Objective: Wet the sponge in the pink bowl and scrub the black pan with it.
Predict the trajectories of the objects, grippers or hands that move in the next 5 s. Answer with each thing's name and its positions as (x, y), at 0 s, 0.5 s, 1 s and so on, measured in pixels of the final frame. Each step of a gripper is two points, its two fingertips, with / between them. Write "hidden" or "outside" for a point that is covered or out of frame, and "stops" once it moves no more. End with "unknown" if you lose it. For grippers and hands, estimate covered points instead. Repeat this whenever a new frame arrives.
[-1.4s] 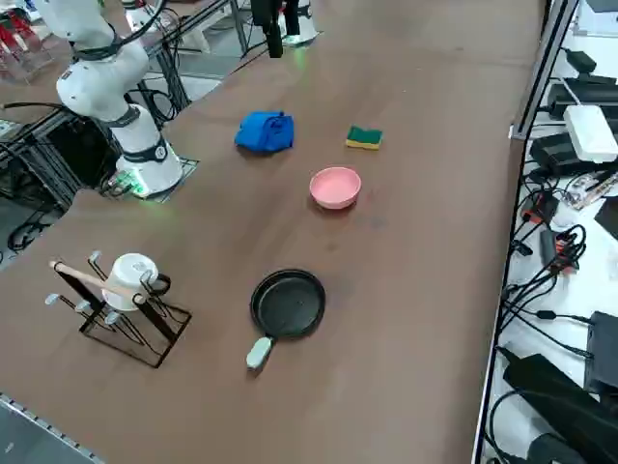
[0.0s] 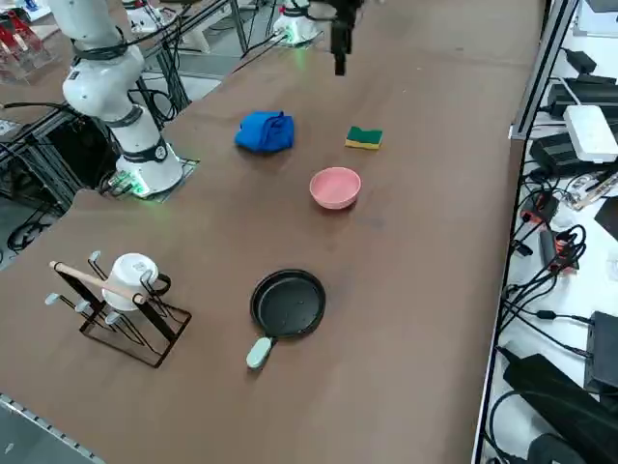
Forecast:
green and yellow sponge: (364, 138) (364, 138) (364, 138) (364, 138) (364, 138) (364, 138) (364, 138) (364, 139) (363, 138) (362, 132) (348, 147)
gripper: (339, 74)/(347, 53) (362, 93)/(366, 74) (368, 118)/(374, 101) (366, 132)/(372, 116) (363, 140)/(370, 124) (361, 144)/(367, 129) (359, 147)/(366, 132) (358, 148)/(364, 135) (360, 147)/(364, 137) (360, 138)/(365, 131) (337, 153)/(342, 144)

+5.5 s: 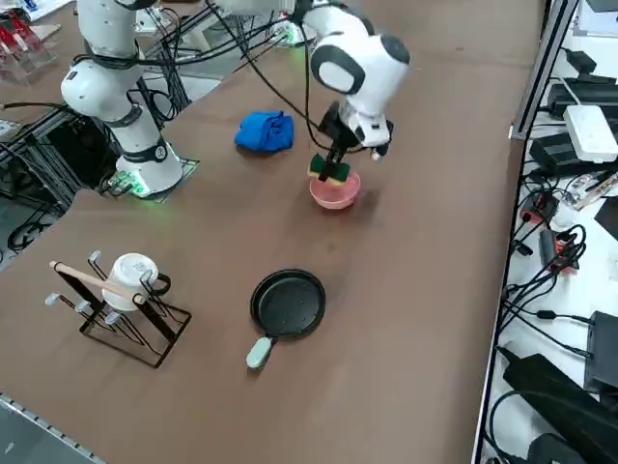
green and yellow sponge: (328, 170) (329, 179) (330, 186) (332, 190) (334, 191) (335, 191) (336, 191) (337, 191) (335, 187) (331, 180) (327, 173)
gripper: (322, 178)/(326, 168) (317, 190)/(321, 180) (324, 196)/(328, 186) (327, 202)/(331, 191) (327, 203)/(331, 193) (330, 203)/(333, 193) (330, 203)/(334, 193) (330, 203)/(334, 193) (332, 199)/(336, 189) (329, 184)/(333, 174) (321, 180)/(326, 170)

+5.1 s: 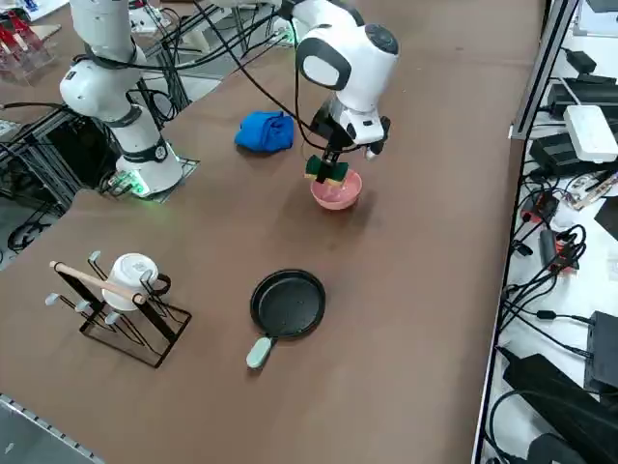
green and yellow sponge: (326, 171) (320, 183) (314, 195) (304, 217) (283, 269) (275, 307) (277, 311) (282, 306) stops
gripper: (320, 180)/(325, 170) (318, 183)/(323, 172) (316, 190)/(320, 179) (295, 226)/(301, 213) (276, 276)/(282, 261) (267, 314)/(273, 298) (278, 323)/(284, 306) (284, 312)/(289, 296) (274, 306)/(278, 290) (267, 316)/(271, 299) (276, 319)/(279, 303)

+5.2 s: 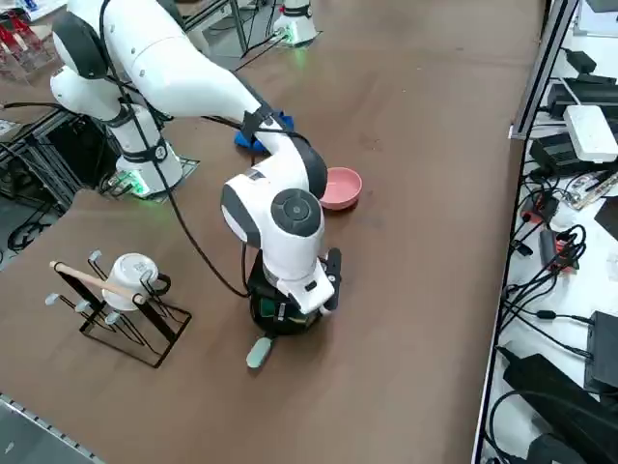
green and yellow sponge: (284, 310) (284, 303) (285, 300) (285, 308) (285, 317) (280, 313) (275, 309) (276, 310) (285, 316) (299, 295) (300, 281)
gripper: (281, 316)/(284, 299) (287, 303)/(289, 287) (278, 305)/(280, 288) (269, 321)/(271, 304) (280, 323)/(283, 306) (290, 303)/(291, 287) (273, 304)/(276, 287) (269, 320)/(272, 303) (281, 324)/(283, 307) (295, 303)/(297, 287) (281, 295)/(283, 279)

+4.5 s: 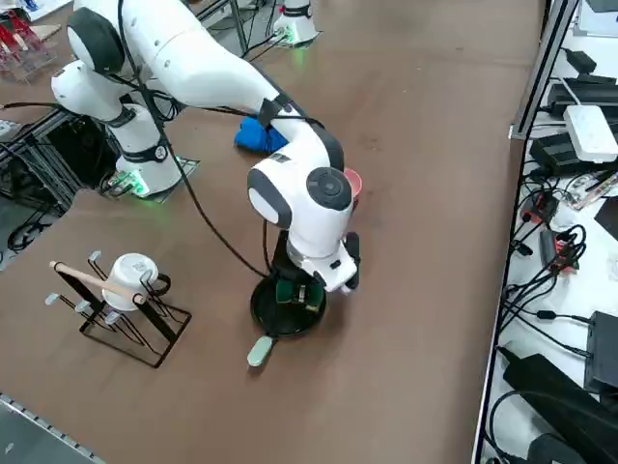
green and yellow sponge: (299, 295) (300, 281) (301, 267) (319, 226) (353, 156) (367, 132) (374, 123) (370, 128) (367, 133) stops
gripper: (295, 303)/(297, 287) (281, 295)/(283, 279) (279, 294)/(282, 277) (319, 226)/(319, 211) (353, 165)/(351, 152) (367, 128)/(368, 118) (371, 131)/(373, 124) (369, 136)/(372, 129) (363, 141)/(366, 134) (362, 144)/(367, 132) (369, 135)/(377, 119)

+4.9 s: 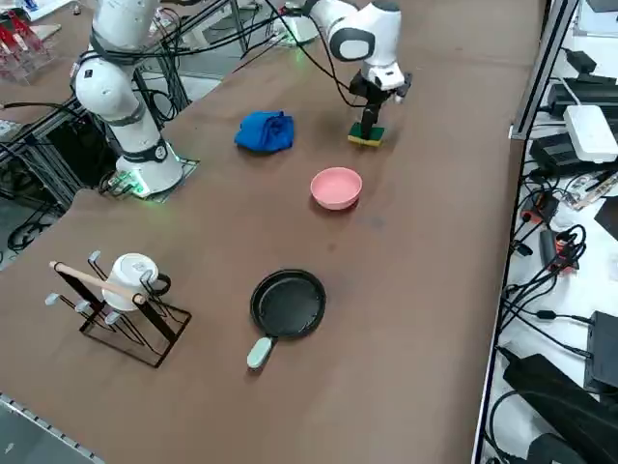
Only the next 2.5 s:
gripper: (366, 139)/(374, 123) (374, 118)/(384, 101) (366, 99)/(375, 80) (350, 82)/(360, 63) (330, 72)/(345, 50) (305, 68)/(322, 48)

